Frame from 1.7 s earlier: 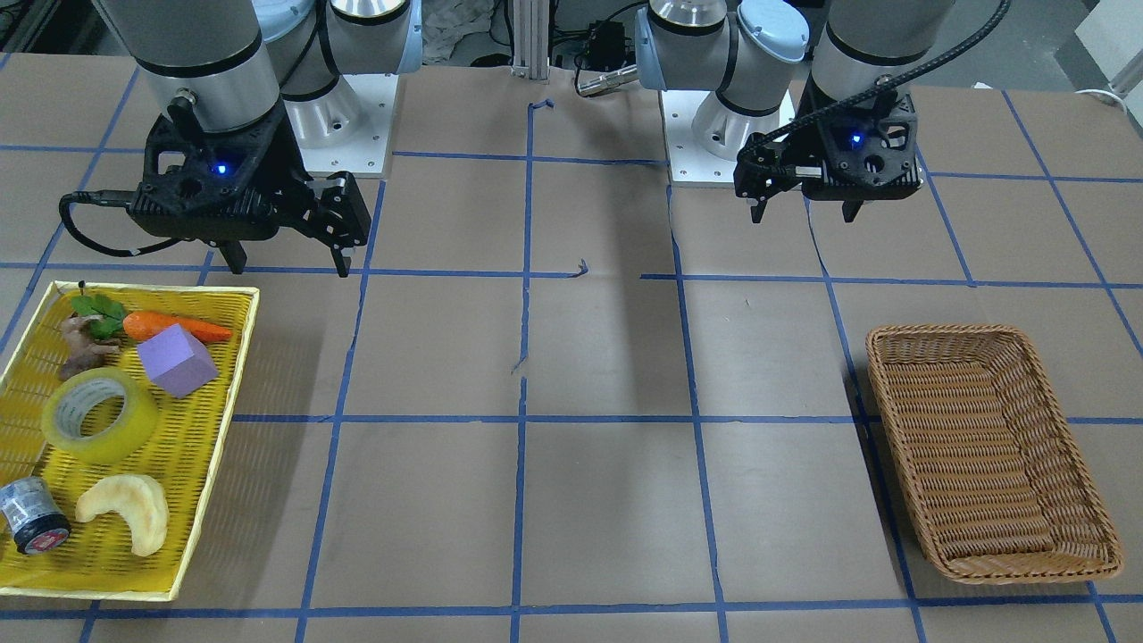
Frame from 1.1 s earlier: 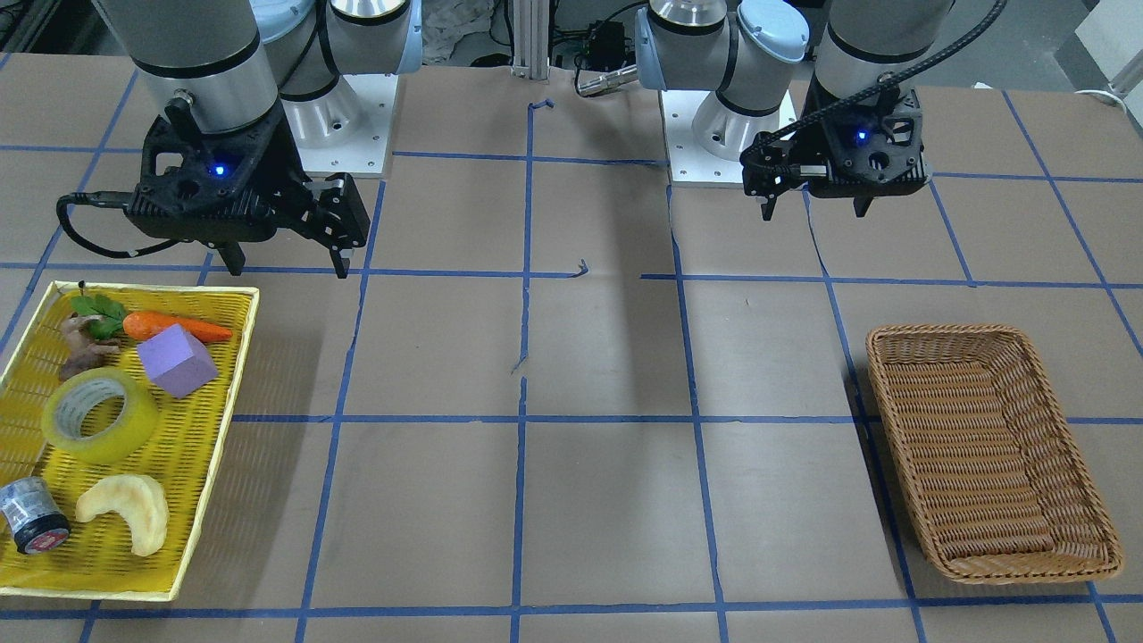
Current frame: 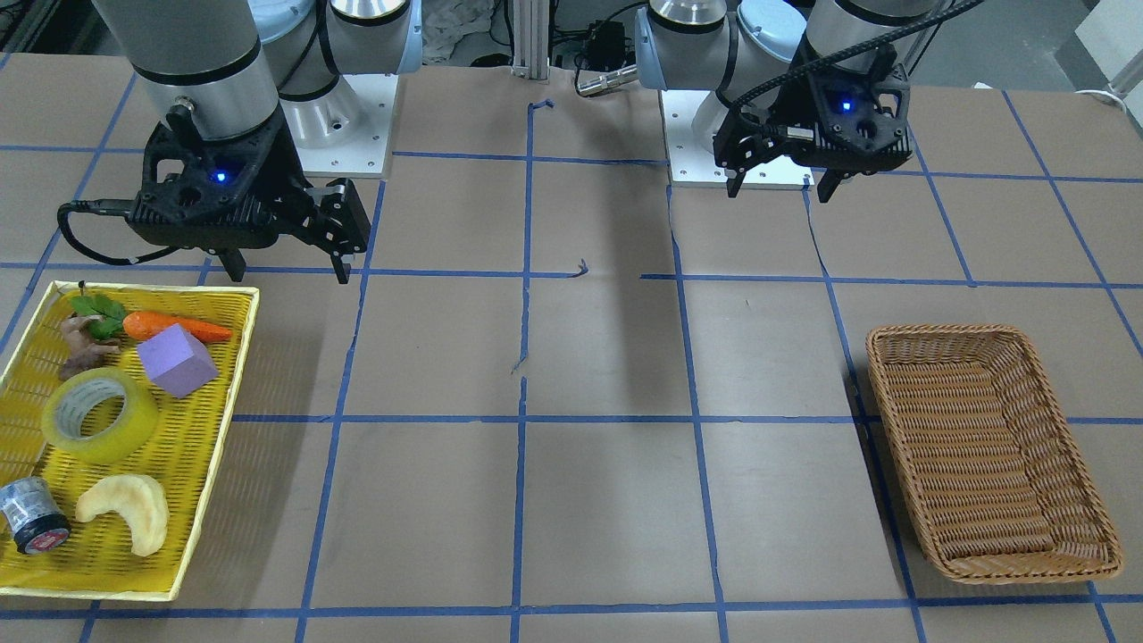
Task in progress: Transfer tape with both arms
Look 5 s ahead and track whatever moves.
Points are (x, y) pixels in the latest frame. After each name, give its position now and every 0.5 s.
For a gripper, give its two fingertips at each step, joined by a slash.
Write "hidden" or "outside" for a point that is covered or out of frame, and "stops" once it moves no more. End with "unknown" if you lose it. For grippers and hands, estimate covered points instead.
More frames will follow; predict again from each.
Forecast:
yellow tape roll: (100, 416) (100, 416) (100, 416) (100, 416) (100, 416) (100, 416) (100, 416) (100, 416) (80, 424) (77, 439) (253, 481)
robot's right gripper: (342, 276)/(246, 274) (331, 284)/(237, 283) (302, 284)/(208, 281) (280, 284)/(184, 287) (137, 318)/(43, 340) (78, 361)/outside (88, 399)/(18, 425) (87, 412)/(45, 427) (49, 424)/(30, 430) (23, 441)/(0, 446) (190, 482)/(168, 487)

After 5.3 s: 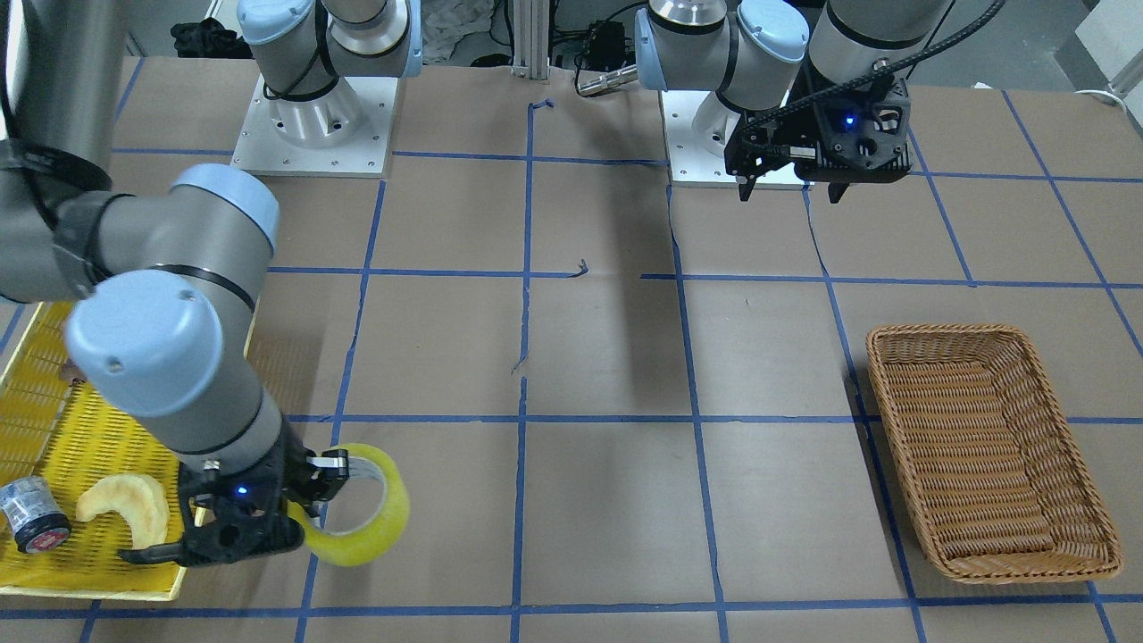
yellow tape roll: (350, 504) (406, 519) (461, 534) (517, 549) (520, 550) (520, 550) (520, 550) (520, 550) (550, 543) (686, 510) (823, 477)
robot's left gripper: (825, 200)/(744, 199) (826, 200)/(745, 199) (830, 207)/(749, 206) (863, 221)/(783, 226) (860, 275)/(779, 277) (780, 409)/(699, 403) (662, 511)/(587, 499) (604, 549)/(536, 536) (569, 551)/(534, 544) (577, 536)/(560, 533) (792, 502)/(772, 498)
robot's right gripper: (308, 504)/(288, 508) (461, 549)/(443, 552) (494, 546)/(477, 549) (510, 541)/(461, 552) (496, 472)/(411, 487) (371, 314)/(281, 317) (344, 215)/(255, 215) (343, 206)/(253, 207) (333, 211)/(241, 212) (321, 219)/(225, 218) (321, 216)/(225, 217)

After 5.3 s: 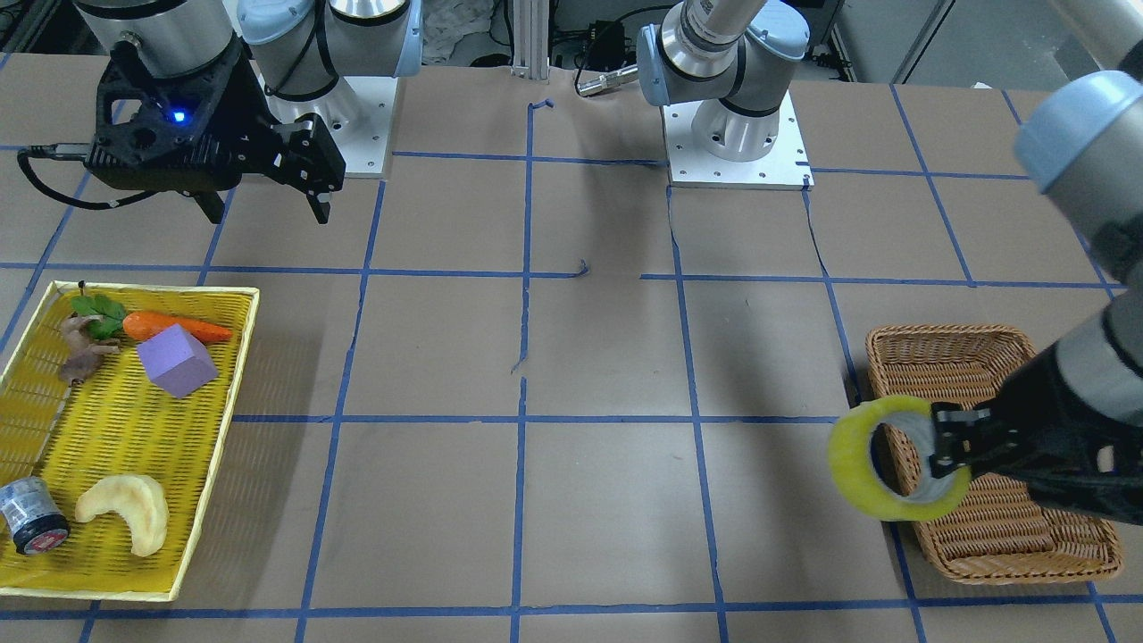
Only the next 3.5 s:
yellow tape roll: (898, 459) (948, 447) (979, 439) (973, 437) stops
robot's left gripper: (950, 472)/(929, 468) (1051, 444)/(1033, 440) (1019, 447)/(1003, 444) (1033, 433)/(996, 424) (1061, 393)/(988, 384) (937, 344)/(855, 346) (811, 289)/(723, 288) (803, 270)/(716, 267)

